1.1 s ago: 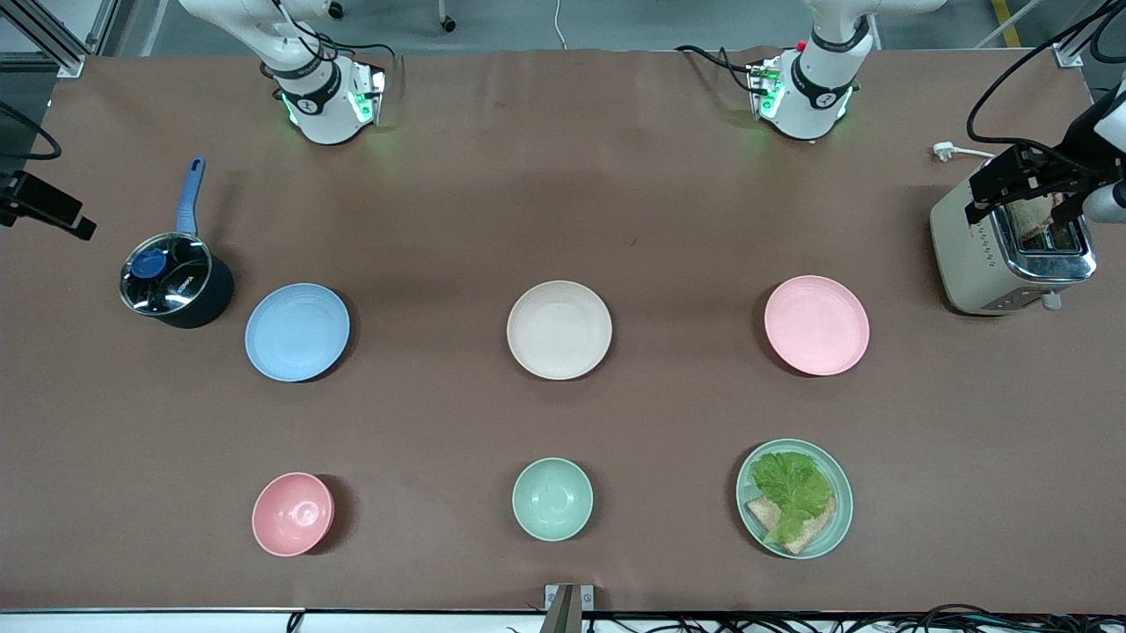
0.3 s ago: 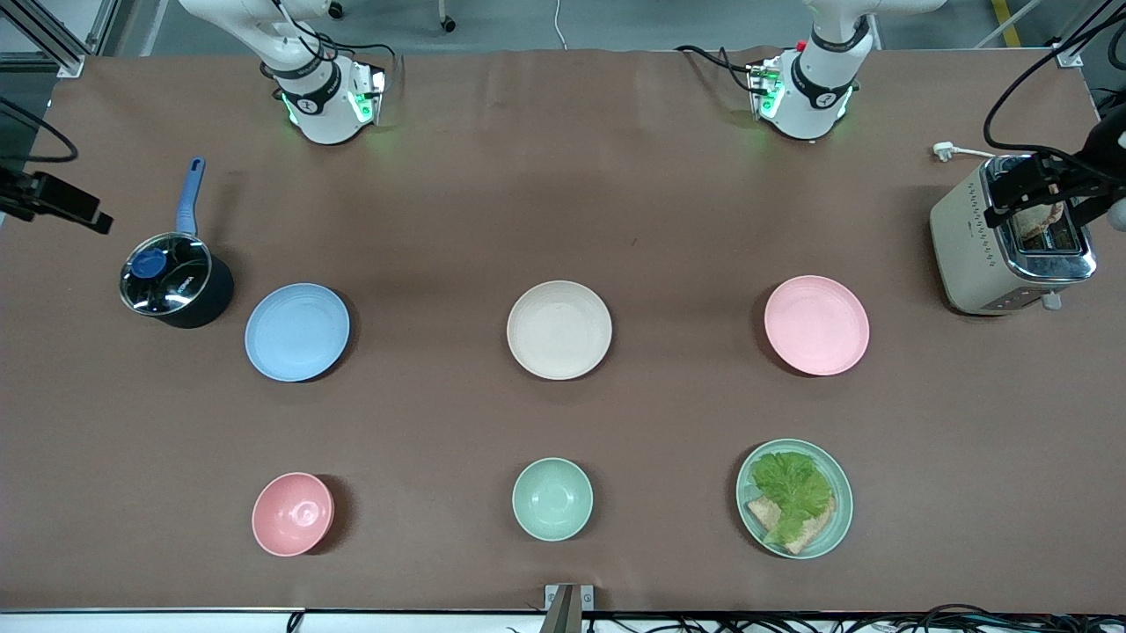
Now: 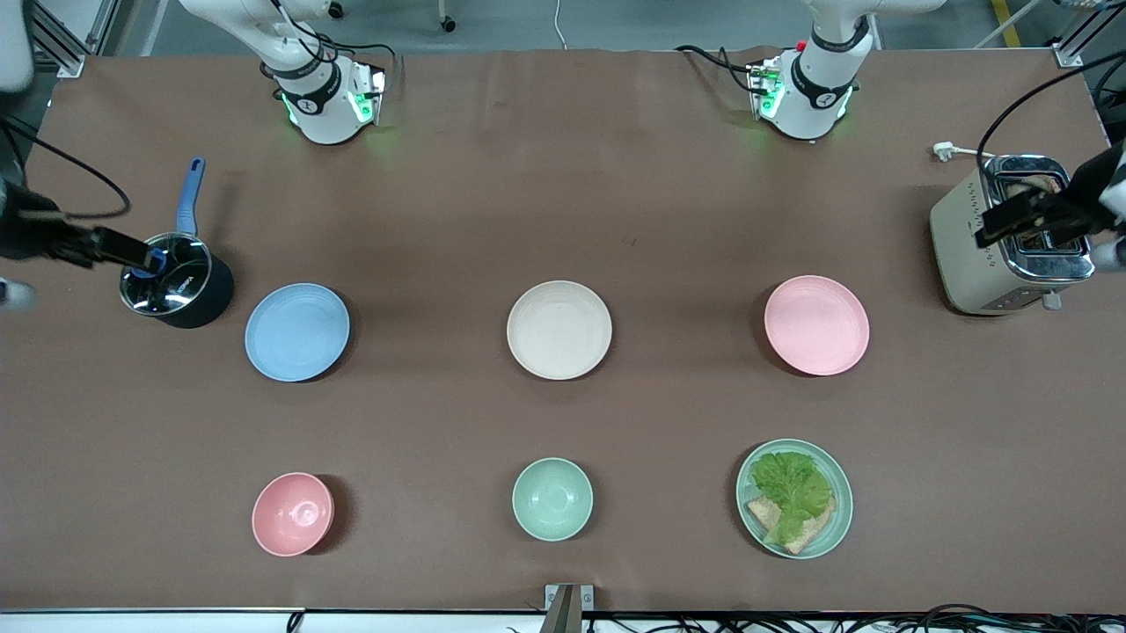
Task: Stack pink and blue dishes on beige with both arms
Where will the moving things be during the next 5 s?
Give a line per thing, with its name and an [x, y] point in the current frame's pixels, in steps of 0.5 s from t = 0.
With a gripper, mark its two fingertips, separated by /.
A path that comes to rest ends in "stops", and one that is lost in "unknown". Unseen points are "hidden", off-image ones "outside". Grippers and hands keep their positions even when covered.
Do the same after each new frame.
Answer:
blue plate: [297, 332] [297, 332] [297, 332] [297, 332] [299, 332] [297, 331] [280, 325] [349, 325] [410, 325] [450, 325] [482, 322]
pink plate: [816, 325] [816, 325] [816, 325] [816, 325] [808, 331] [801, 336] [753, 321] [647, 309] [574, 307] [560, 316] [561, 324]
robot's left gripper: [976, 245]/[1045, 243] [894, 293]/[947, 292] [854, 318]/[899, 316] [841, 331]/[879, 329] [846, 338]/[854, 337] [857, 339]/[860, 339] [800, 325]/[804, 326] [670, 318]/[673, 319] [615, 318]/[618, 318] [600, 327]/[604, 328] [598, 343]/[631, 351]
robot's right gripper: [98, 264]/[158, 269] [169, 323]/[213, 316] [224, 334]/[256, 323] [244, 332]/[269, 325] [258, 333]/[269, 330] [262, 332]/[265, 332] [215, 321]/[218, 321] [280, 312]/[283, 313] [356, 320]/[359, 320] [408, 319]/[411, 319] [429, 314]/[433, 314]

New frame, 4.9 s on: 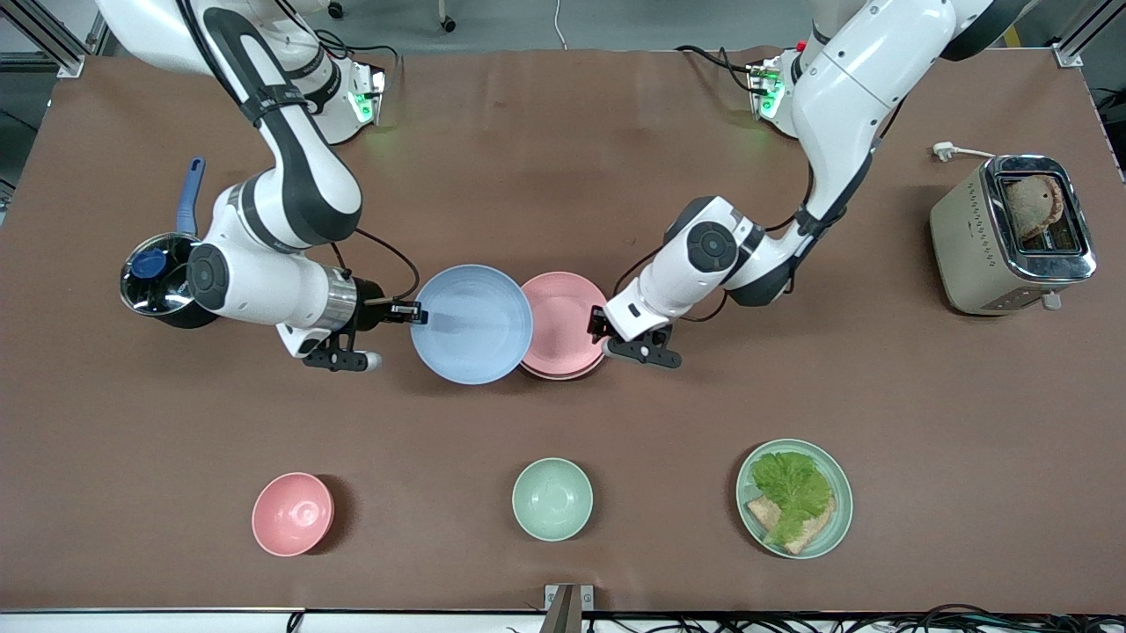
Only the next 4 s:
blue plate: [472, 324] [524, 316] [543, 319] [552, 323] stops
robot's left gripper: [594, 340]/[621, 347] [658, 327]/[711, 334] [791, 307]/[855, 306] [904, 241]/[976, 240] [953, 187]/[1034, 188] [957, 200]/[1036, 199] stops
robot's right gripper: [423, 317]/[426, 317] [475, 309]/[478, 309] [503, 308]/[506, 309] [499, 315]/[512, 316] [444, 330]/[488, 328] [232, 317]/[293, 325] [53, 249]/[125, 263] outside/[63, 211] outside/[62, 214]

